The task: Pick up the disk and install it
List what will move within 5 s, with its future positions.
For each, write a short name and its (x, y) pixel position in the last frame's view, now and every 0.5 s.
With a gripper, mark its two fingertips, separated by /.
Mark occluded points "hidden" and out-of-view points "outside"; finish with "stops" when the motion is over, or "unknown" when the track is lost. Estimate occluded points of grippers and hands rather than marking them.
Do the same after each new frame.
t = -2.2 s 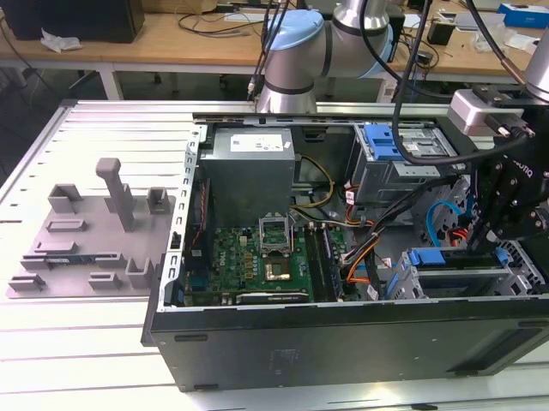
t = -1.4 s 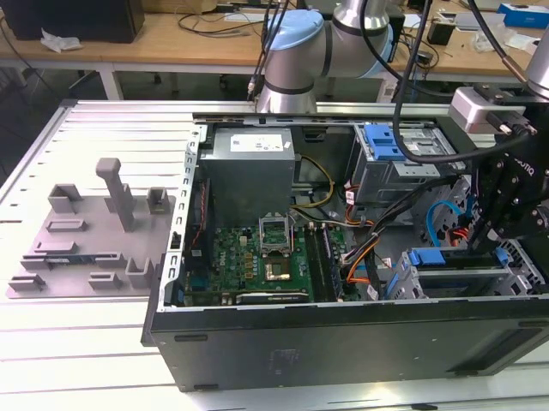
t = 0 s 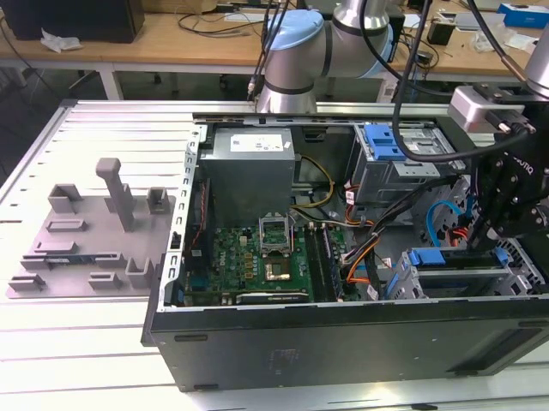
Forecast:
gripper: (483, 233)/(485, 237) (482, 232)/(485, 236) (482, 232)/(485, 236) (482, 233)/(485, 237) (483, 233)/(486, 237) (483, 234)/(486, 238) (481, 236)/(484, 240) (480, 237)/(483, 241) (480, 238)/(483, 242) (480, 235)/(485, 242) (490, 221)/(496, 229)

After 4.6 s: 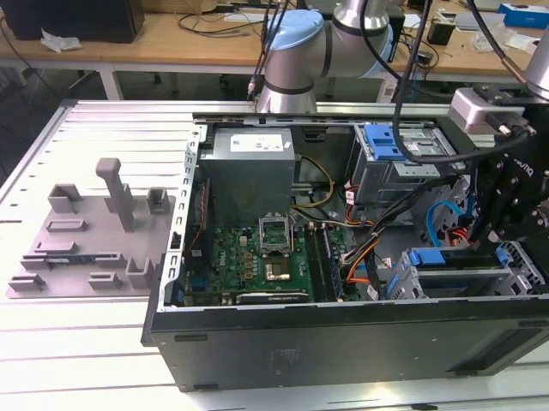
gripper: (481, 232)/(487, 240) (491, 219)/(498, 228) (497, 212)/(504, 220) (499, 210)/(506, 218) (499, 210)/(506, 218) (499, 210)/(506, 218) (498, 208)/(505, 217) (499, 205)/(506, 212) (496, 200)/(509, 213) (491, 195)/(505, 209) (487, 196)/(501, 210)

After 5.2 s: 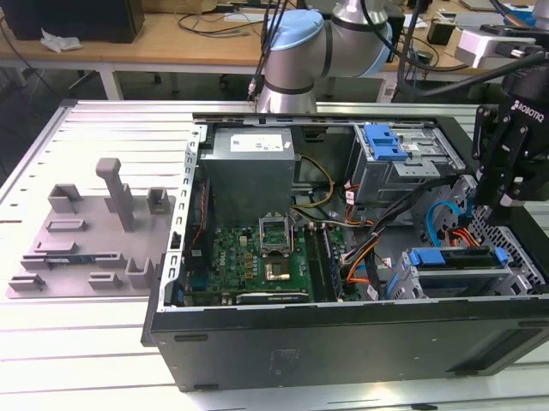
gripper: (486, 196)/(499, 210) (477, 197)/(490, 212) (475, 198)/(489, 213) (474, 201)/(488, 215) (473, 201)/(487, 215) (473, 201)/(487, 216) (471, 201)/(484, 216) (465, 200)/(478, 215) stops

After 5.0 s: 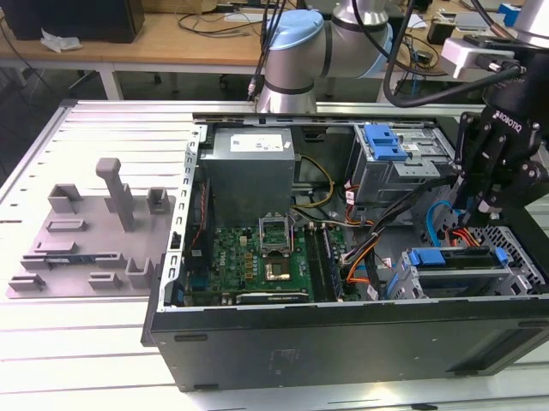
gripper: (465, 201)/(477, 216) (465, 201)/(477, 216) (465, 202)/(477, 216) (466, 203)/(476, 216) (468, 207)/(473, 213) (468, 208)/(472, 212) (469, 208)/(471, 212) (469, 208)/(472, 212) (470, 211)/(473, 214) (470, 212)/(473, 215) (470, 216)/(472, 220)

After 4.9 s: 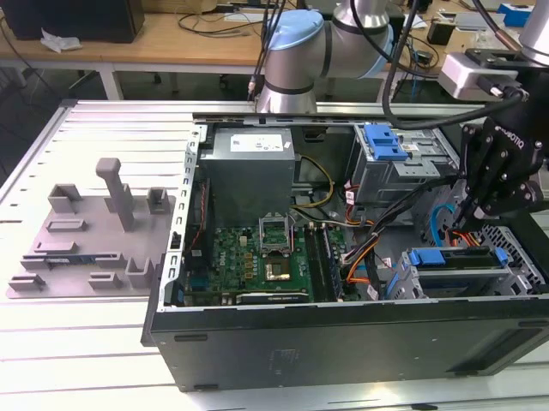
gripper: (470, 215)/(472, 218) (471, 219)/(474, 223) (471, 222)/(473, 226) (471, 225)/(473, 229) (472, 228)/(475, 232) (471, 229)/(474, 233) (471, 230)/(473, 234) stops

